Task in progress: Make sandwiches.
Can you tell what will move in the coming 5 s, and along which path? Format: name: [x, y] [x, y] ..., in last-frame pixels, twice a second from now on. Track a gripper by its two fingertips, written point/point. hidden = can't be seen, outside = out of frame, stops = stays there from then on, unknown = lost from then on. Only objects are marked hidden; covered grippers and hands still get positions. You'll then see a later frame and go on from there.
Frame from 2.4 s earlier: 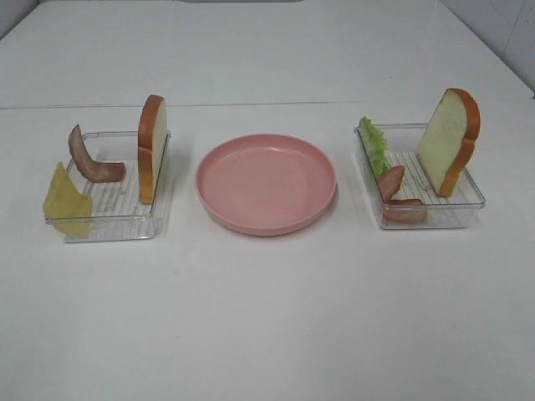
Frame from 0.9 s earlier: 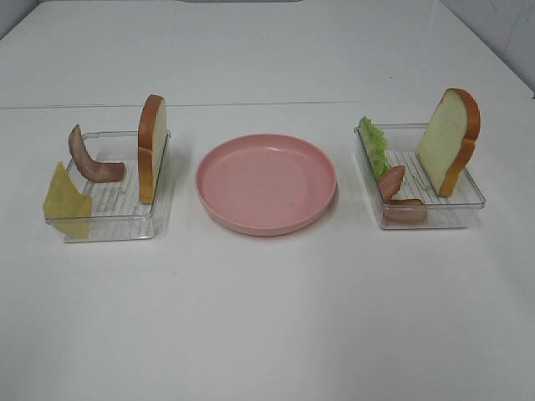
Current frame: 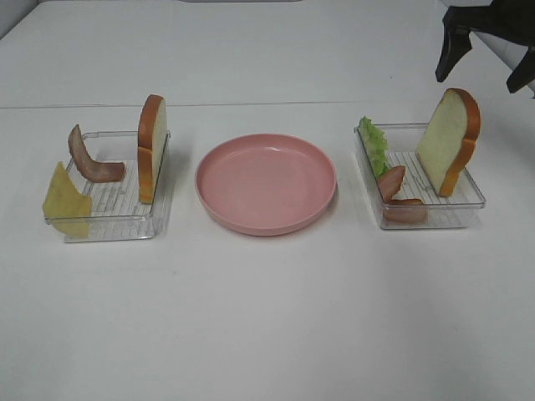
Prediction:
bread slice: [449, 142] [449, 142] [449, 144] [454, 135] [472, 62] [343, 96] [262, 127] [255, 149] [256, 164] [264, 170] [268, 174]
right gripper: [440, 81]/[512, 92] [420, 122]/[483, 134] [446, 128]/[477, 123] [456, 119]/[481, 111] [475, 39]/[500, 31] [346, 77]/[372, 74] [265, 111]/[291, 113] [260, 132]/[285, 135] [254, 147]/[289, 155] [262, 140]/[316, 156] [298, 112]/[355, 120]

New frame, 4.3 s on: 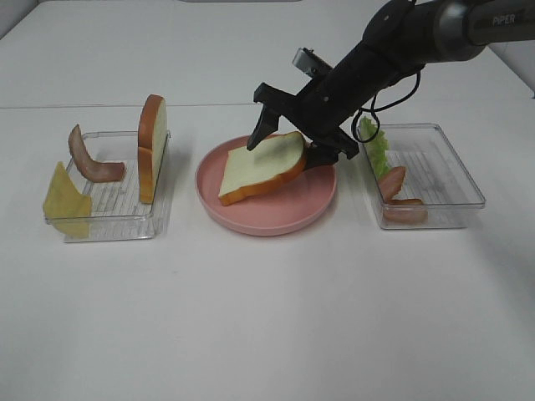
bread slice: [263, 168] [267, 173] [270, 177] stops
green lettuce leaf: [374, 148] [374, 148] [374, 148] [374, 148] [374, 148] [376, 149] [378, 135] [295, 93] [248, 135] [258, 164] [266, 171]
right gripper: [250, 149]/[303, 168] [286, 121]/[342, 132] [321, 94]/[380, 96] [364, 96]/[420, 100] [347, 131]/[397, 138] [357, 142]/[388, 140] [374, 125]/[386, 119] [292, 81]/[301, 79] [248, 123]/[257, 121] [270, 153]/[279, 149] [260, 154]/[307, 161]

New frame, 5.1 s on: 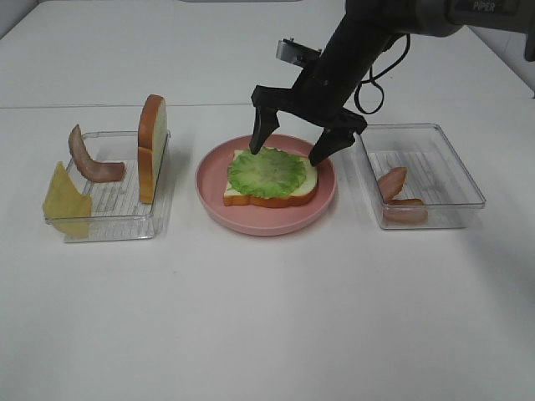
bacon strip: [400, 196] [400, 196] [400, 196] [400, 196] [400, 196] [400, 196] [400, 197] [400, 197] [400, 198] [353, 174] [289, 141]
right gripper: [254, 153]/[313, 165] [306, 145]/[375, 152] [353, 142]/[430, 147] [362, 161]/[433, 177] [354, 171]/[421, 189] [348, 180]/[415, 199] [352, 182]/[410, 197] [364, 185]/[399, 193] [376, 189]/[388, 188] [337, 162]/[344, 160] [280, 125]/[287, 124]

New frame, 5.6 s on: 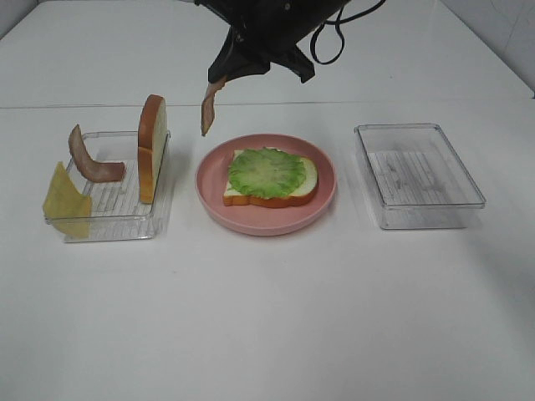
bacon strip: [212, 102] [221, 150] [245, 157] [268, 161] [272, 164] [275, 166] stops
right gripper: [211, 81]/[219, 80] [222, 133]/[228, 132] [256, 143]/[262, 141] [290, 149]/[299, 145] [308, 125]/[350, 117] [330, 105]/[405, 93] [421, 120]/[503, 122] outside outside outside outside

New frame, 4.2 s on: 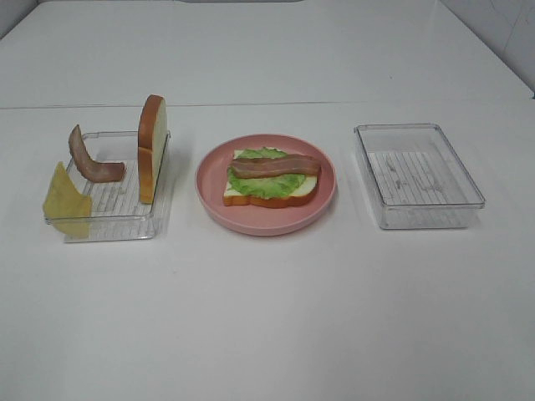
left gripper: outside outside outside outside outside outside outside [10, 110]/[82, 114] [27, 132]/[95, 135] [32, 143]/[93, 146] [37, 144]/[86, 147]

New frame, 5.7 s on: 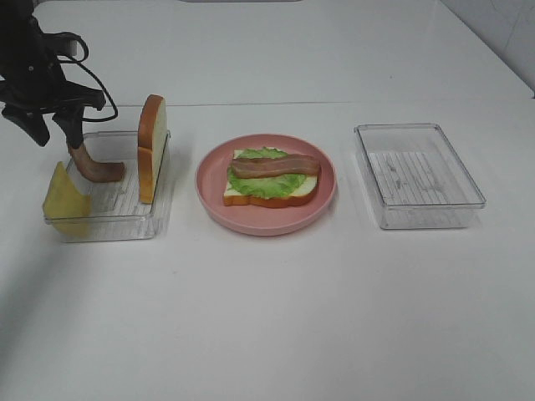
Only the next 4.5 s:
bacon strip: [93, 160] [91, 160] [79, 134] [90, 80] [171, 50] [250, 50] [294, 130] [303, 155] [292, 153] [279, 157]
left gripper: [43, 145]/[76, 148] [54, 146]/[70, 146] [55, 119]/[60, 117] [45, 73]/[51, 70] outside outside [289, 113]/[296, 108] [292, 145]/[299, 141] [270, 140]/[277, 136] [253, 137]/[259, 134]

